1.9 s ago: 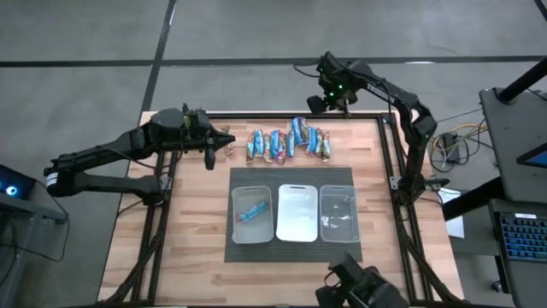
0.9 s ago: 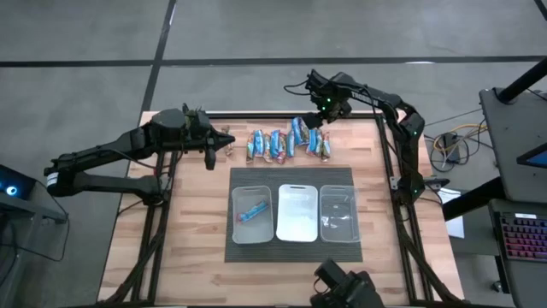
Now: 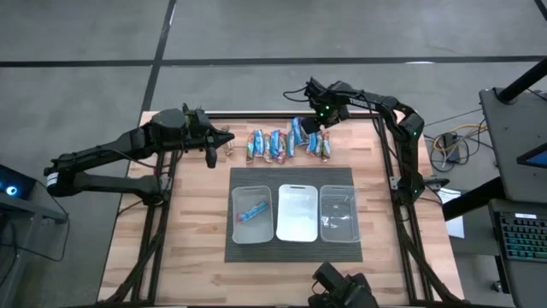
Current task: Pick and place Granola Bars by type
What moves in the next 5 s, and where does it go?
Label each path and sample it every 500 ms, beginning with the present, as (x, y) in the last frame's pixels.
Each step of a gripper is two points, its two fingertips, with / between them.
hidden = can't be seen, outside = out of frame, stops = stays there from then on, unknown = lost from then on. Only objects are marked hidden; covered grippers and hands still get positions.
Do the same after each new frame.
robot's right gripper: (314, 132)/(323, 129) (315, 134)/(324, 131) (314, 136)/(323, 133) (314, 136)/(323, 133) (316, 137)/(325, 134) (318, 138)/(324, 135) (318, 135)/(324, 132) (319, 136)/(325, 134) (321, 138)/(327, 135) stops

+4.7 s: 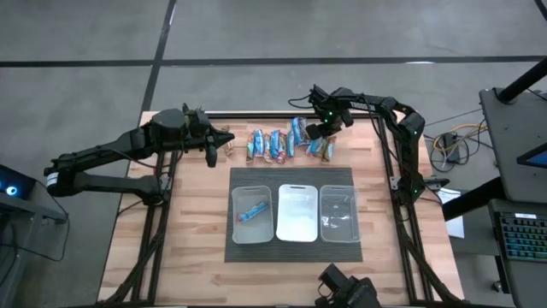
green and blue granola bar: (322, 145) (321, 144) (319, 133) (308, 144) (296, 158) (278, 182) (267, 201) (261, 216) (259, 224) stops
robot's left gripper: (234, 136)/(234, 136) (234, 136)/(234, 136) (234, 136)/(234, 136) (234, 136)/(234, 136) (233, 135)/(233, 135) (226, 135)/(226, 135) (225, 137)/(225, 137) stops
robot's right gripper: (324, 138)/(326, 137) (324, 137)/(325, 136) (324, 123)/(325, 123) (313, 123)/(314, 123) (292, 144)/(293, 144) (273, 168)/(273, 167) (261, 189)/(262, 188) (255, 201)/(255, 200) (254, 209)/(254, 208) stops

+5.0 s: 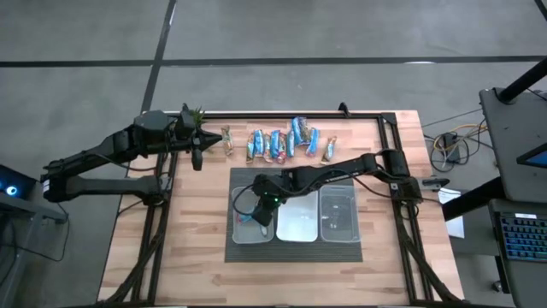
robot's left gripper: (222, 137)/(222, 137) (222, 137)/(222, 137) (222, 137)/(222, 137) (222, 137)/(222, 137) (222, 137)/(222, 137) (221, 136)/(221, 136) (221, 136)/(221, 136) (222, 132)/(222, 132) (229, 127)/(229, 127) (240, 121)/(243, 127) (255, 115)/(260, 123)
robot's right gripper: (257, 207)/(258, 207) (257, 208)/(258, 207) (258, 209)/(260, 206) (257, 210)/(261, 204) (259, 201)/(259, 200) (268, 185)/(268, 185) (311, 140)/(311, 140) (349, 140)/(349, 140) (365, 141)/(365, 141) stops

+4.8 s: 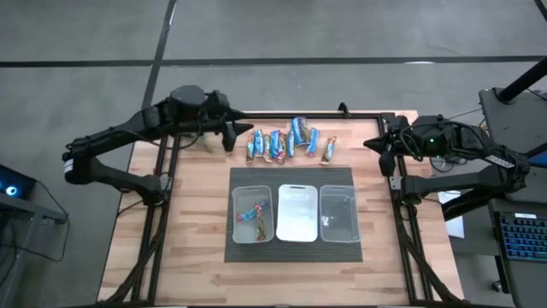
robot's left gripper: (249, 116)/(253, 124) (259, 118)/(264, 124) (258, 108)/(265, 112) (266, 102)/(274, 106) (275, 122)/(284, 124) (279, 134)/(287, 136) (280, 145)/(289, 147) (280, 144)/(288, 146) (279, 139)/(287, 142) (277, 141)/(285, 143) (283, 141)/(291, 142)

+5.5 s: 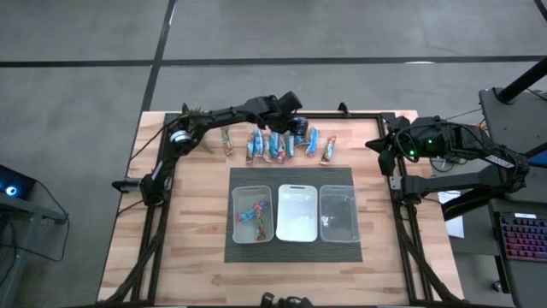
robot's left gripper: (288, 129)/(296, 130) (284, 125)/(292, 126) (285, 124)/(293, 125) (294, 121)/(302, 123) (283, 128)/(291, 130) (277, 136)/(286, 138) (277, 149)/(286, 150) stops

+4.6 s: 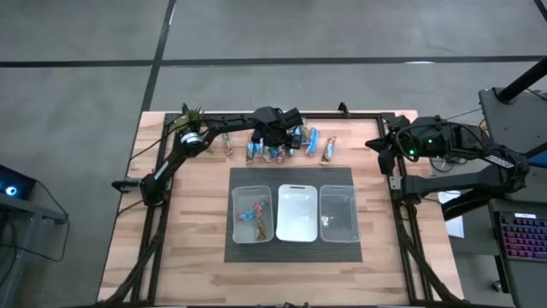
pink and brown granola bar: (281, 148) (281, 148) (280, 148) (280, 148) (279, 149) (278, 149) (278, 149) (279, 144) (279, 135) (281, 130) (274, 161)
robot's left gripper: (277, 145)/(285, 147) (277, 146)/(285, 147) (276, 147)/(285, 148) (277, 148)/(282, 149) (279, 149)/(280, 149) (280, 149)/(280, 149) (280, 149)/(280, 149) (280, 144)/(280, 144) (282, 132)/(282, 132) (280, 136)/(280, 136) (267, 171)/(267, 171)

